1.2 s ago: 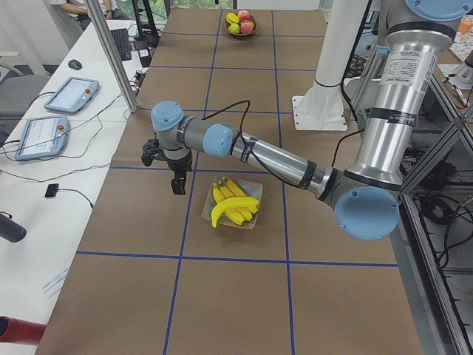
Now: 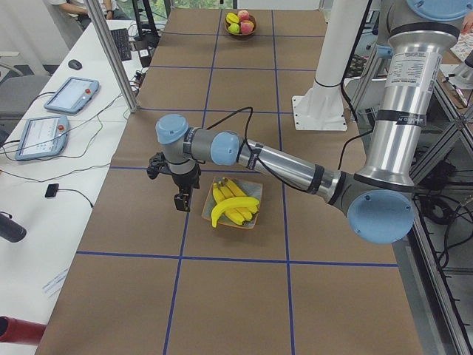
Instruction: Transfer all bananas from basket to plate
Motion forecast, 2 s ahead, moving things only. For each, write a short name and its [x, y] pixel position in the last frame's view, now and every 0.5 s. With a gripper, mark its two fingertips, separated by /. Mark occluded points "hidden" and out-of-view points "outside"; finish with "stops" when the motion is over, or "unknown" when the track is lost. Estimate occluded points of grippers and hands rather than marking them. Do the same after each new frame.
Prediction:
robot's left gripper: [188, 211]/[197, 189] [198, 223]/[204, 200] [207, 233]/[210, 208] stops

